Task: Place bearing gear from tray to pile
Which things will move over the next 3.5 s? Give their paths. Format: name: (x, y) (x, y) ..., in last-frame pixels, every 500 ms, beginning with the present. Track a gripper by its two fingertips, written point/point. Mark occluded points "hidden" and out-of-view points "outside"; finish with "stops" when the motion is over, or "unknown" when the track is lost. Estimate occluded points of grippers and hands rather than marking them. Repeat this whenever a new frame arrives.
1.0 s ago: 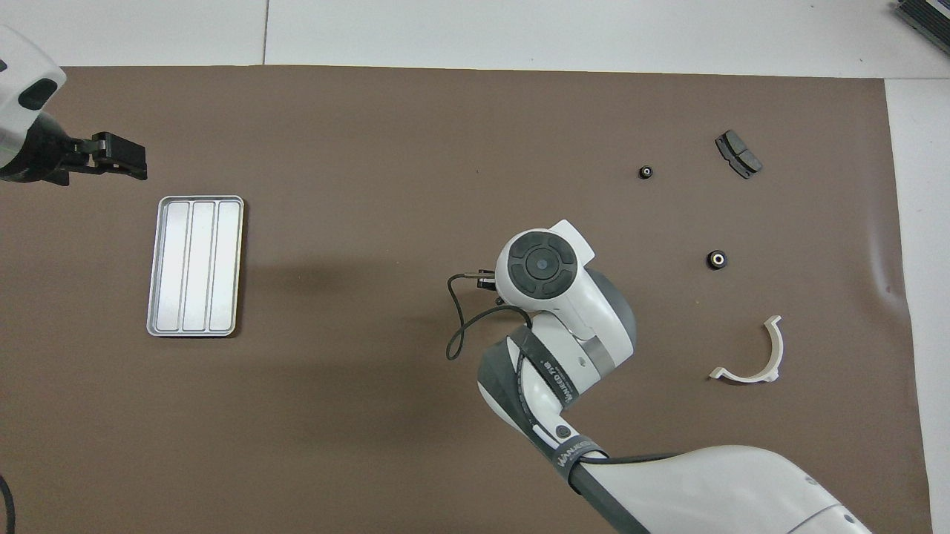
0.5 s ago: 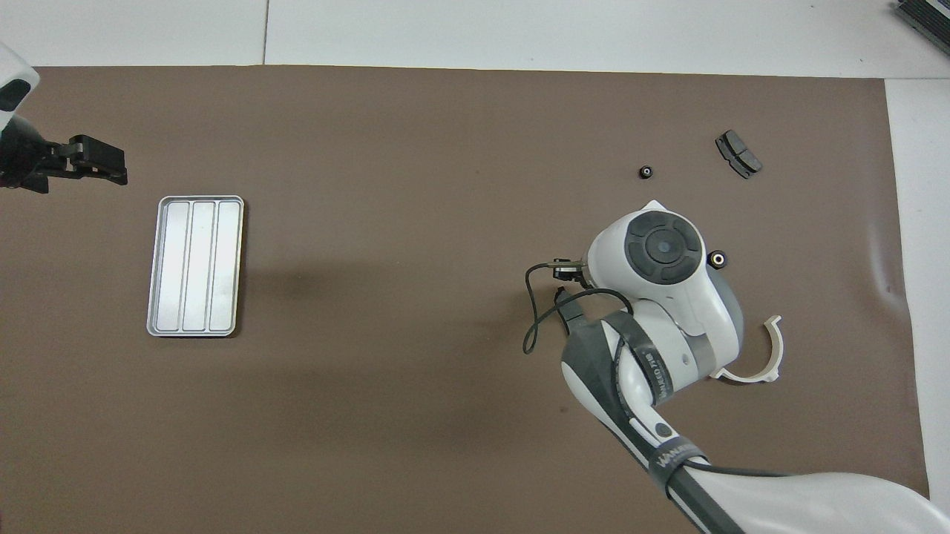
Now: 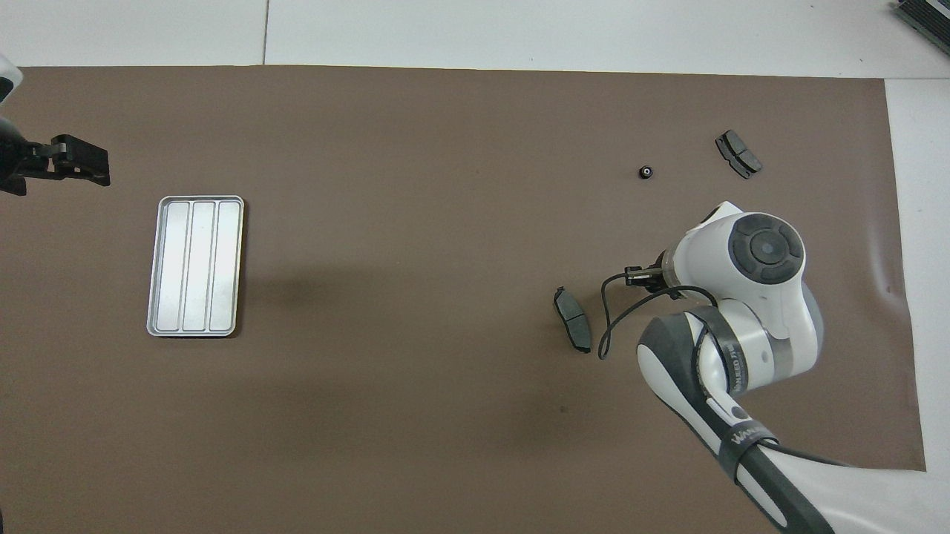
robot's left gripper: (74, 177)/outside (86, 219)/(3, 231) (102, 218)/(20, 229) (99, 216)/(17, 227) (121, 219)/(40, 227) (138, 224)/(57, 229) stops
robot's right gripper: (673, 285)/(652, 286) (708, 271)/(654, 272) (802, 254)/(734, 250) (864, 236)/(784, 228) (862, 246)/(781, 240) (861, 257)/(779, 252) (859, 245)/(778, 242) (856, 245)/(776, 242)

